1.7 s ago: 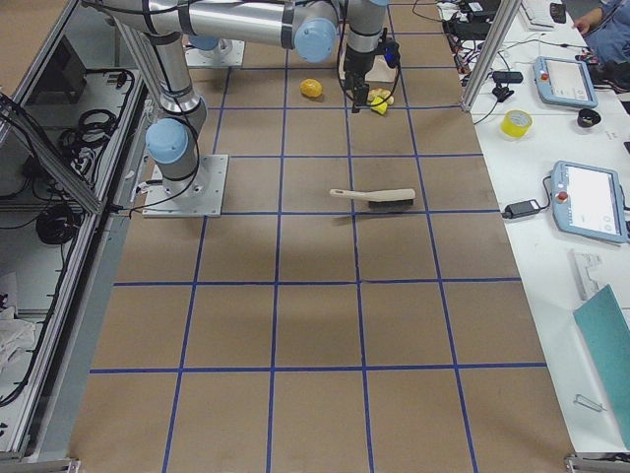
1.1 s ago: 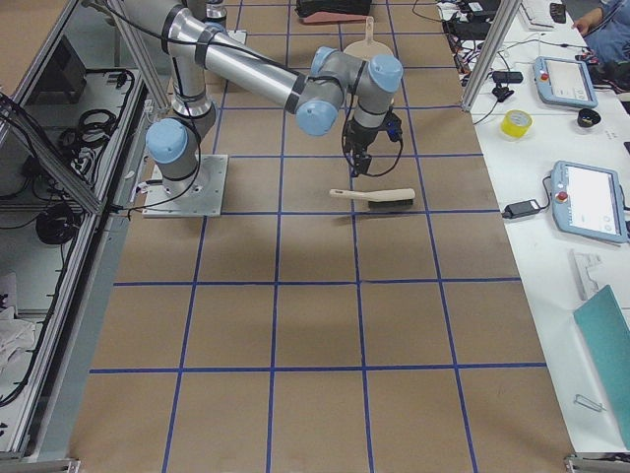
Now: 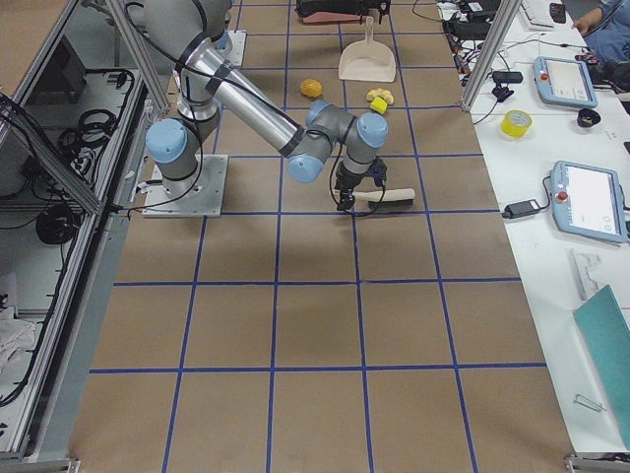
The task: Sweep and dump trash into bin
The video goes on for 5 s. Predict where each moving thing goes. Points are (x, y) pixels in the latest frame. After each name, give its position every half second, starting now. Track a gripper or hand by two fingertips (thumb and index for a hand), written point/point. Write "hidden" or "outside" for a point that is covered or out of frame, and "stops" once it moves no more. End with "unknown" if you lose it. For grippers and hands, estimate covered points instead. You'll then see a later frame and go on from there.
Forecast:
cream hand brush with black bristles: (379, 198) (384, 188) (388, 177) (381, 149) (373, 121) (366, 92) (363, 61) (370, 60) (371, 63) (365, 73) (359, 82)
yellow sponge piece: (378, 105) hidden hidden hidden hidden (373, 91) (367, 86) (366, 87) (366, 86) (367, 81) (368, 76)
pale curved bread piece: (380, 96) (380, 96) (380, 95) (379, 93) (379, 91) (378, 89) (377, 90) (376, 89) (376, 87) (377, 84) (378, 81)
person's hand: (581, 29)/(574, 25) (581, 29)/(574, 25) (581, 28)/(574, 24) (577, 23)/(571, 18) (574, 17)/(567, 12) (571, 13)/(565, 8) stops
robot's right gripper: (337, 191)/(339, 210) (339, 198)/(340, 205) (345, 177)/(346, 183) (342, 140)/(343, 145) (336, 111)/(336, 115) (332, 93)/(332, 97) (327, 61)/(327, 65) (328, 53)/(329, 58) (337, 71)/(337, 75) (325, 89)/(325, 93) (320, 78)/(320, 82)

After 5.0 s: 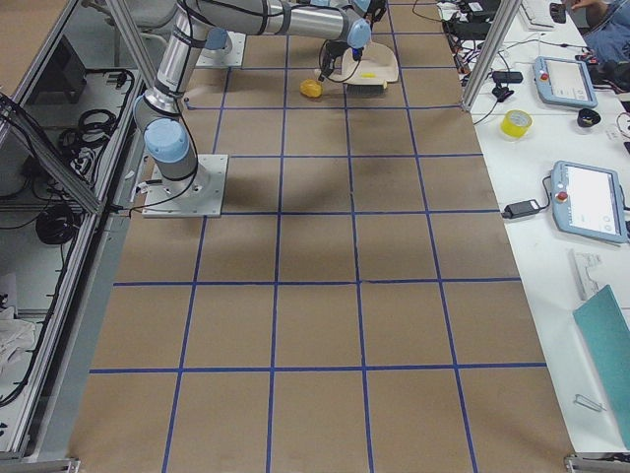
cream hand brush with black bristles: (358, 83) (357, 62) (343, 66) (328, 73) (315, 83) (302, 95) (292, 105) stops
beige dustpan: (370, 58) (370, 58) (364, 58) (357, 58) (346, 59) (332, 60) (321, 61) stops
yellow sponge piece: (368, 76) hidden hidden (342, 56) (333, 56) (320, 57) (309, 57) stops
pale curved bread piece: (378, 81) hidden hidden (361, 64) (353, 65) (340, 65) (329, 66) stops
robot's left gripper: (370, 31)/(363, 31) (370, 31)/(363, 31) (369, 31)/(362, 31) (364, 29)/(357, 29) (352, 26)/(345, 25) (335, 29)/(328, 28) (331, 30)/(324, 29) stops
robot's right gripper: (320, 77)/(320, 81) (320, 56)/(320, 60) (319, 54)/(320, 58) (294, 59)/(294, 62) (268, 80)/(266, 83) (255, 91)/(252, 94) stops

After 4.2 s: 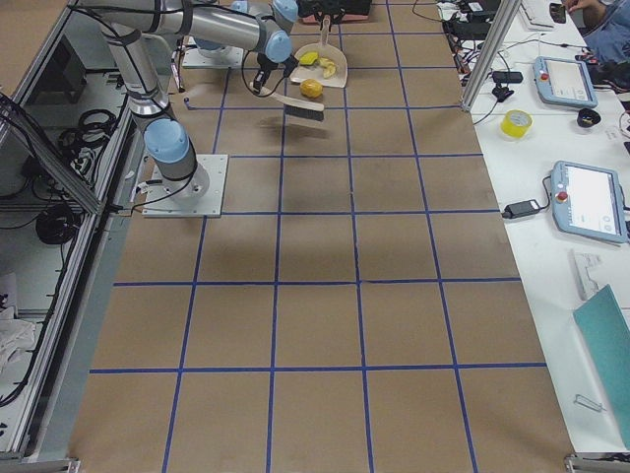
cream hand brush with black bristles: (294, 105) (294, 105) (298, 100) (314, 85) (322, 74) (323, 69) (305, 78) (287, 88) (281, 90) (288, 84) (296, 81)
orange potato-like lump: (311, 88) (311, 88) (311, 87) (311, 83) (308, 83) (304, 84) (296, 84) (289, 85) (290, 82) (303, 76) (311, 72)
robot's right gripper: (258, 92)/(256, 95) (257, 92)/(255, 95) (263, 87)/(261, 91) (279, 74)/(277, 78) (291, 58)/(290, 62) (293, 60)/(291, 64) (286, 65)/(284, 68) (253, 74)/(250, 76) (249, 73)/(245, 76) (257, 69)/(254, 73) (270, 62)/(267, 66)

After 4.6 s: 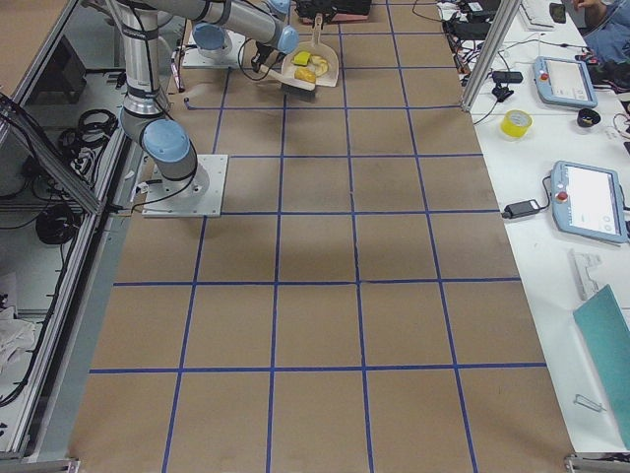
cream hand brush with black bristles: (289, 83) (298, 80) (306, 78) (318, 82) (341, 114) (364, 145) (384, 175) (388, 192) (389, 196) stops
beige dustpan: (311, 61) (314, 61) (317, 62) (321, 58) (329, 39) (337, 20) (344, 3) hidden hidden hidden hidden
orange potato-like lump: (305, 75) (313, 71) (321, 68) (329, 61) (338, 40) (347, 20) (354, 2) hidden hidden hidden hidden
yellow sponge piece: (301, 59) (303, 61) (305, 62) (309, 59) (316, 39) (323, 18) (330, 1) hidden hidden hidden hidden
pale curved bread piece: (319, 65) (321, 64) (323, 64) (326, 59) (334, 39) (342, 18) (348, 1) hidden hidden hidden hidden
robot's left gripper: (321, 30)/(314, 28) (321, 29)/(314, 28) (324, 32)/(317, 31) (325, 32)/(318, 32) (328, 24)/(321, 24) outside outside outside outside outside outside
robot's right gripper: (259, 69)/(256, 72) (272, 62)/(269, 66) (274, 68)/(272, 72) (280, 72)/(278, 75) (294, 84)/(293, 88) (318, 120)/(317, 125) (339, 175)/(339, 181) (342, 191)/(343, 198) (343, 196)/(344, 202) stops

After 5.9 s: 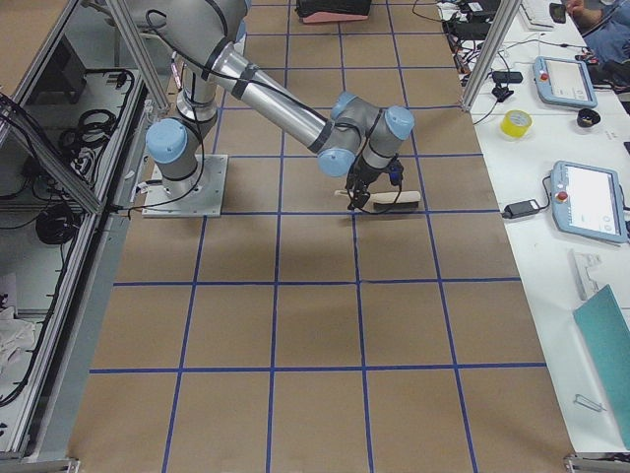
beige dustpan: hidden hidden hidden (374, 34) (373, 42) (371, 51) stops
robot's left gripper: outside outside outside (376, 14)/(369, 13) (375, 22)/(368, 22) (376, 24)/(368, 24) (382, 22)/(368, 22) (384, 20)/(370, 23) (383, 19)/(368, 23) (378, 19)/(364, 26) (373, 19)/(361, 26)
robot's right gripper: (348, 192)/(350, 209) (358, 177)/(361, 199) (360, 161)/(364, 182) (359, 157)/(363, 178) stops

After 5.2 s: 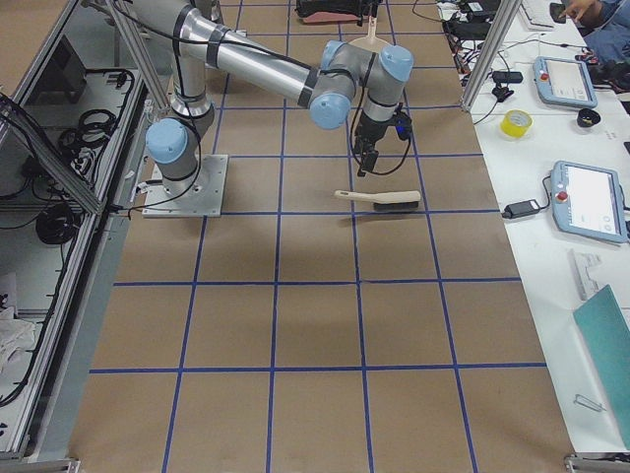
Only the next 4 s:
person's hand: (575, 21)/(559, 17) (576, 17)/(564, 14) (578, 14)/(569, 10) (580, 10)/(574, 7) (579, 12)/(572, 8) (578, 14)/(571, 10) (577, 17)/(570, 12) (577, 21)/(570, 15) (578, 25)/(570, 18)
robot's left gripper: (373, 18)/(360, 26) (373, 18)/(360, 27) (373, 19)/(361, 27) (373, 19)/(361, 27) (373, 18)/(361, 26) (372, 17)/(361, 26) (362, 3)/(355, 14) outside outside
robot's right gripper: (356, 155)/(360, 176) (356, 155)/(360, 176) (356, 155)/(360, 176) (356, 155)/(360, 176) (356, 155)/(360, 176) (356, 155)/(360, 176) (356, 155)/(360, 176) (359, 140)/(363, 161) (358, 92)/(359, 114)

